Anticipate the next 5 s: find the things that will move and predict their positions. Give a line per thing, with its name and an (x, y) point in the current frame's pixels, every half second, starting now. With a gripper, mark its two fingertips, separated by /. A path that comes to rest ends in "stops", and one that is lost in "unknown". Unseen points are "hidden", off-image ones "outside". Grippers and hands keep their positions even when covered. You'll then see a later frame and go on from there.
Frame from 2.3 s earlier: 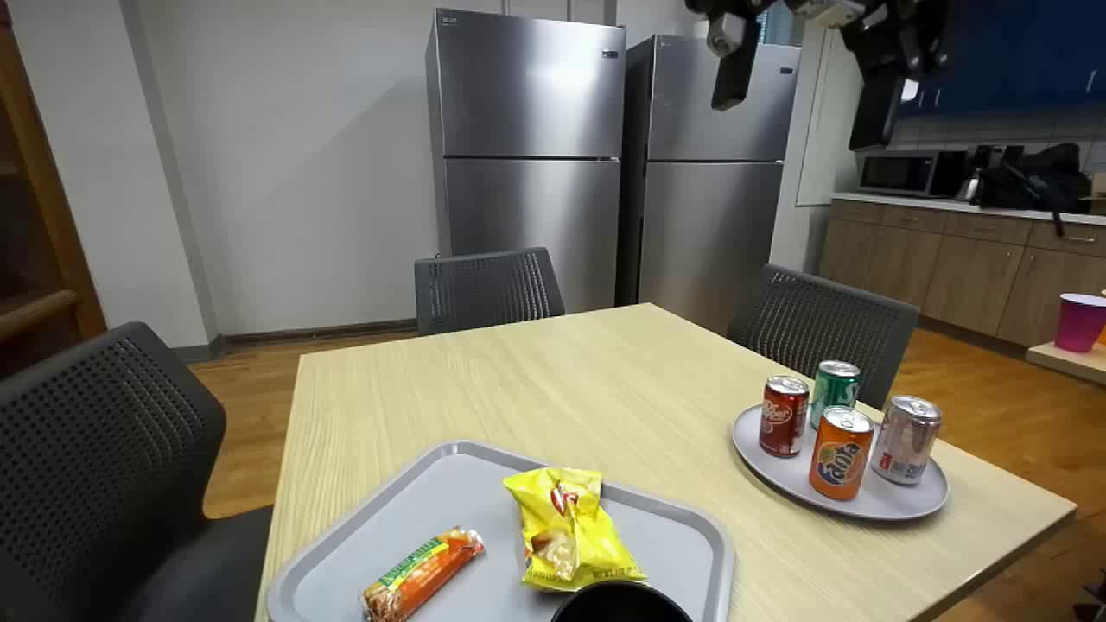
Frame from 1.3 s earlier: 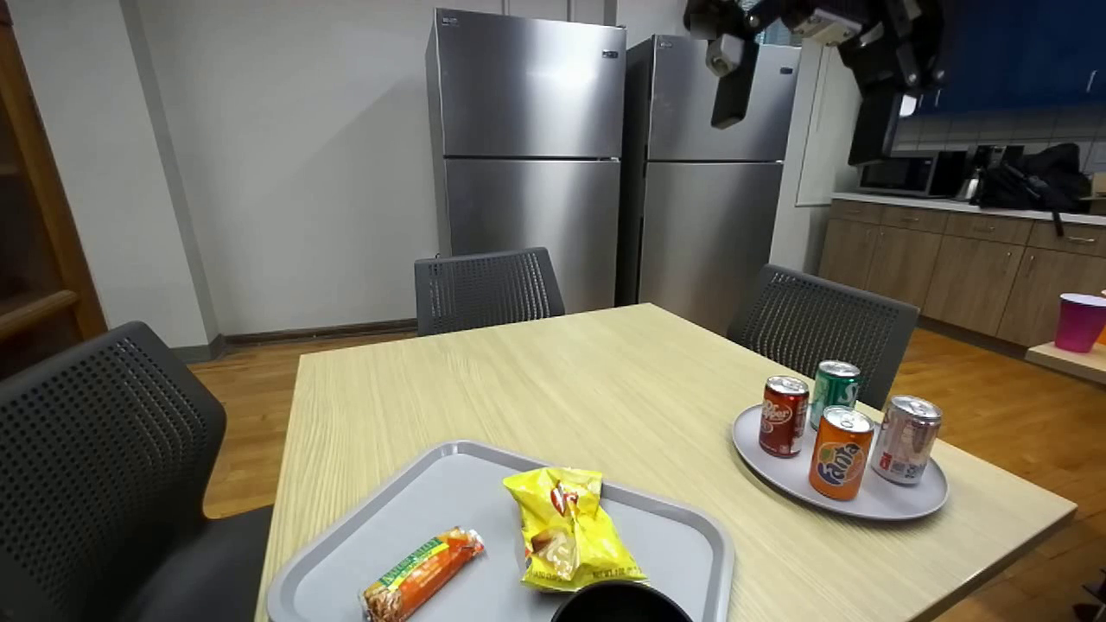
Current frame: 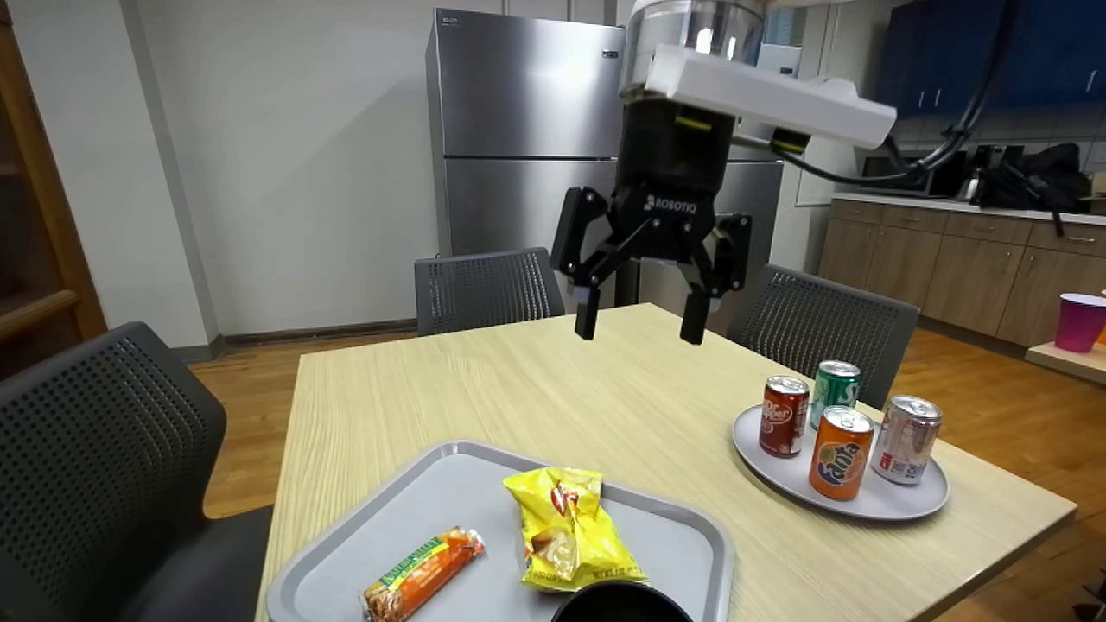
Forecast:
yellow chip bag: (570, 529) (570, 529) (570, 529) (570, 529) (570, 529) (570, 529) (570, 530) (569, 532) (563, 525) (563, 474) (574, 444)
gripper: (684, 339)/(589, 337) (649, 398)/(563, 407) (619, 436)/(539, 451) (602, 463)/(527, 479) (597, 484)/(525, 501) (596, 493)/(524, 511) (579, 503)/(540, 513) (562, 507)/(562, 507) (560, 501)/(559, 501) (558, 448)/(558, 448) (577, 408)/(577, 408)

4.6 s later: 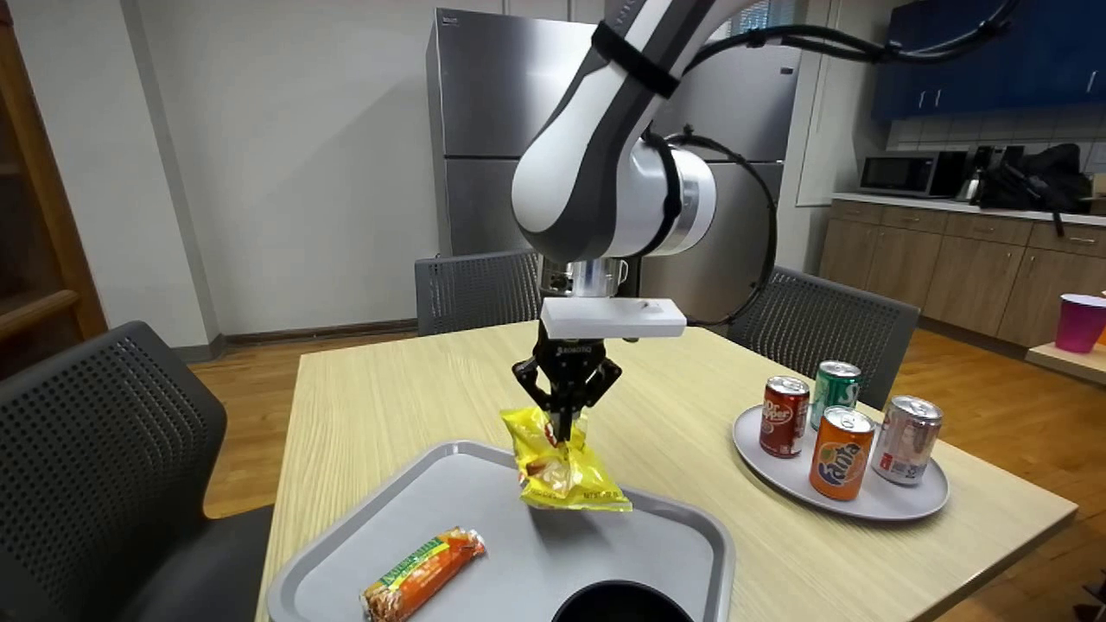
yellow chip bag: (563, 463) (577, 439) (591, 415) (592, 422) (603, 447) stops
gripper: (562, 438)/(561, 438) (581, 403)/(580, 403) (594, 392)/(594, 392) (596, 399)/(596, 399) (605, 425)/(605, 425) (603, 418)/(602, 418) (615, 417)/(586, 415) (630, 382)/(566, 380) (656, 343)/(584, 344) (666, 340)/(591, 341) (651, 350)/(574, 350)

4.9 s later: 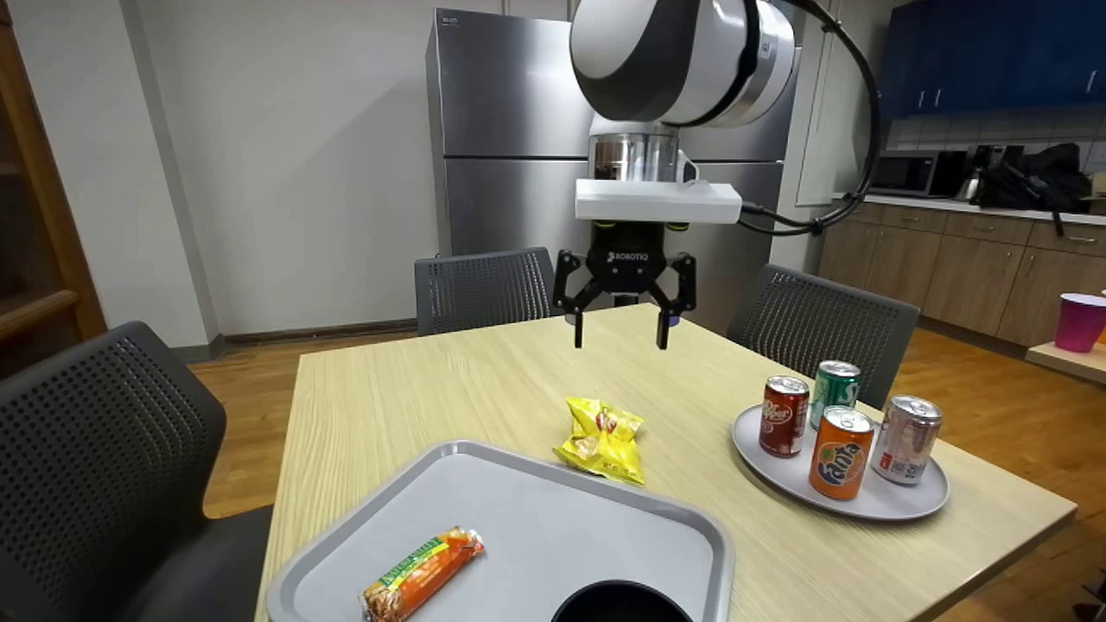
orange and green granola bar: (423, 574) (423, 574) (423, 574) (423, 574) (423, 574) (423, 574) (423, 574) (423, 572) (422, 555) (432, 523) (481, 446)
gripper: (657, 346)/(581, 347) (607, 378)/(524, 379) (546, 413)/(458, 413) (495, 468)/(409, 467) (456, 520)/(371, 515) (451, 551)/(370, 541) (459, 570)/(379, 560) (460, 573)/(394, 564) (444, 575)/(409, 570) (451, 521)/(419, 514) (505, 444)/(478, 438)

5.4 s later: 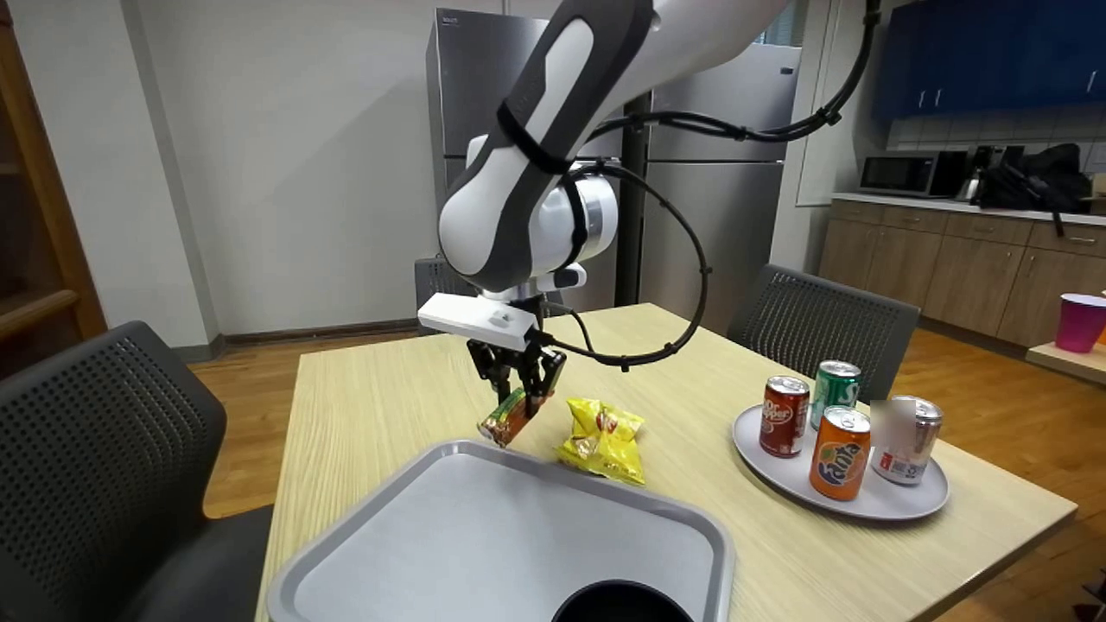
gripper: (531, 415)/(506, 408) (530, 407)/(507, 401) (533, 416)/(512, 409) (535, 418)/(503, 406) (528, 401)/(483, 384) (517, 382)/(463, 368) (539, 381)/(474, 373) (558, 401)/(482, 397) (576, 421)/(488, 419) (576, 479)/(474, 482) (603, 545)/(491, 558)

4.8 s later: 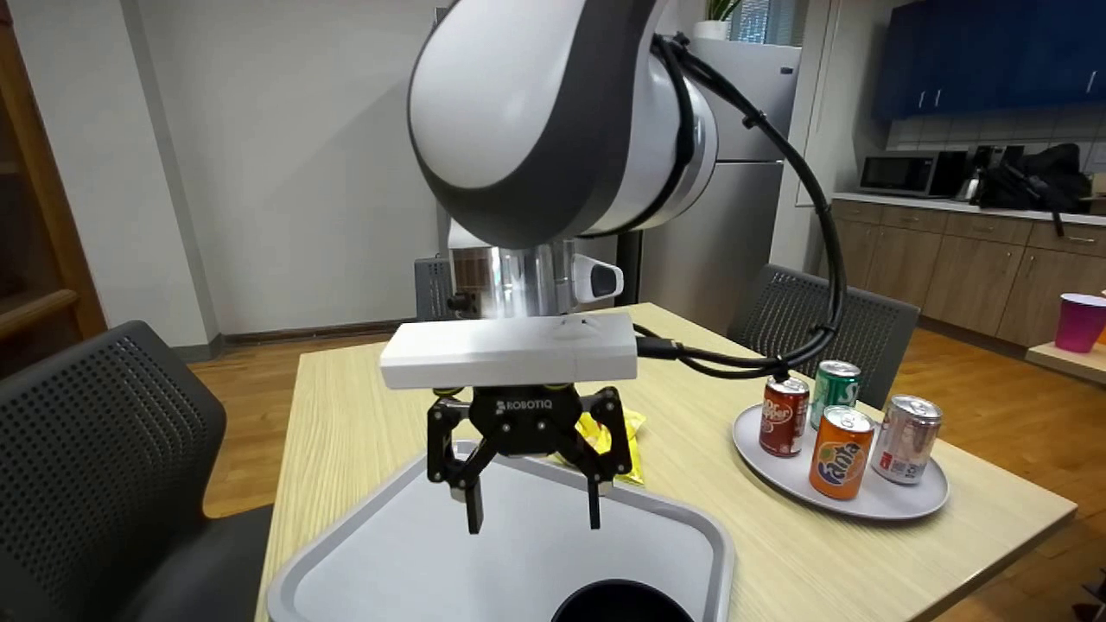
black footed bowl: (622, 620) (622, 620) (622, 620) (622, 620) (622, 620) (622, 620) (623, 620) (624, 620) (634, 619) (657, 594) (664, 537)
gripper: (590, 519)/(482, 528) (616, 586)/(500, 609) (619, 591)/(503, 614) outside outside outside outside outside outside outside (608, 543)/(600, 543)

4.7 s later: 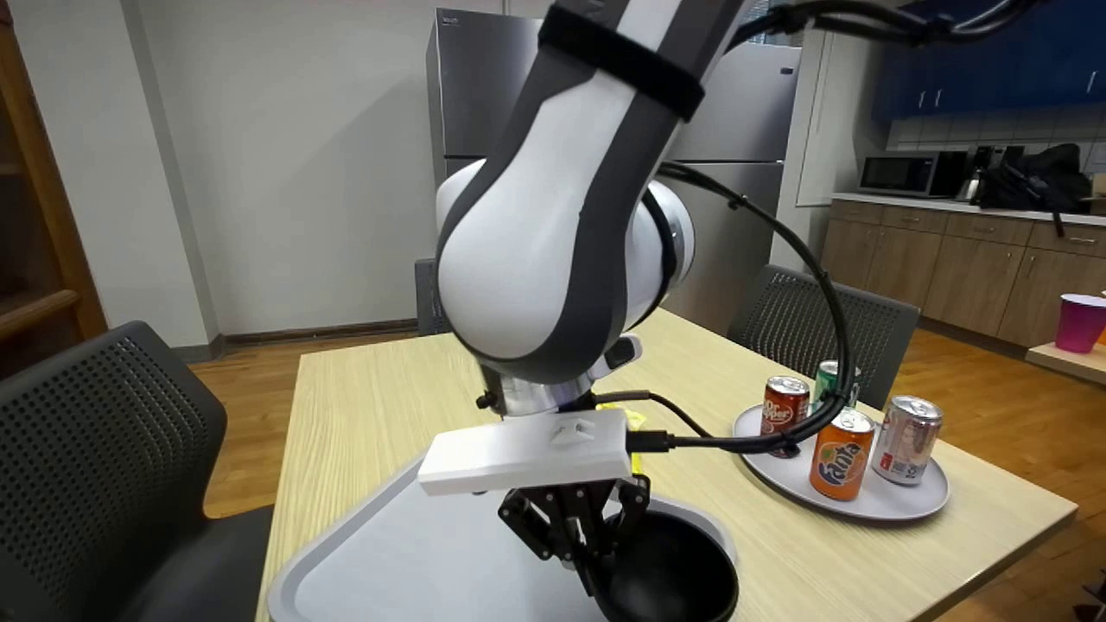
black footed bowl: (664, 574) (664, 506) (669, 476) (675, 449) (676, 428) (680, 422) stops
gripper: (603, 588)/(594, 588) (612, 509)/(604, 509) (618, 472)/(611, 472) (634, 449)/(628, 449) (637, 426)/(631, 426) (643, 422)/(637, 423) (654, 424)/(648, 424) (659, 420)/(644, 421) (668, 407)/(622, 411) (683, 375)/(624, 383) (717, 365)/(654, 376)

